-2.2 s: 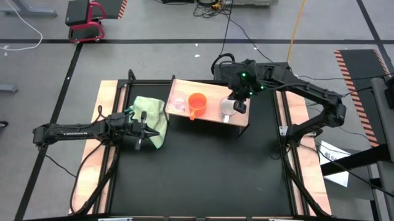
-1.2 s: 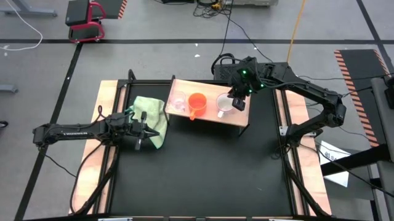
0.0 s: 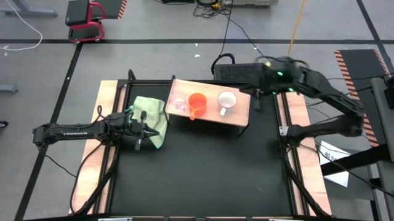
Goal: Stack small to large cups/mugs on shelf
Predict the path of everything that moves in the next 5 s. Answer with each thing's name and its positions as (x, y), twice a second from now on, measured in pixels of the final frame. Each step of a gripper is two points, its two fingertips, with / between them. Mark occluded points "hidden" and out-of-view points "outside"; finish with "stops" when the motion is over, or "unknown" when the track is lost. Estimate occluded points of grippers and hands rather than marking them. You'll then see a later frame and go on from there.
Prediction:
right gripper: (239, 91)/(239, 89) (254, 117)/(254, 115) (259, 126)/(259, 125) (251, 135)/(251, 134) (250, 140)/(250, 139) (250, 144)/(250, 143) (250, 148)/(249, 147) (254, 150)/(254, 149) (252, 152)/(252, 150) (252, 145)/(252, 143) (252, 146)/(251, 145)

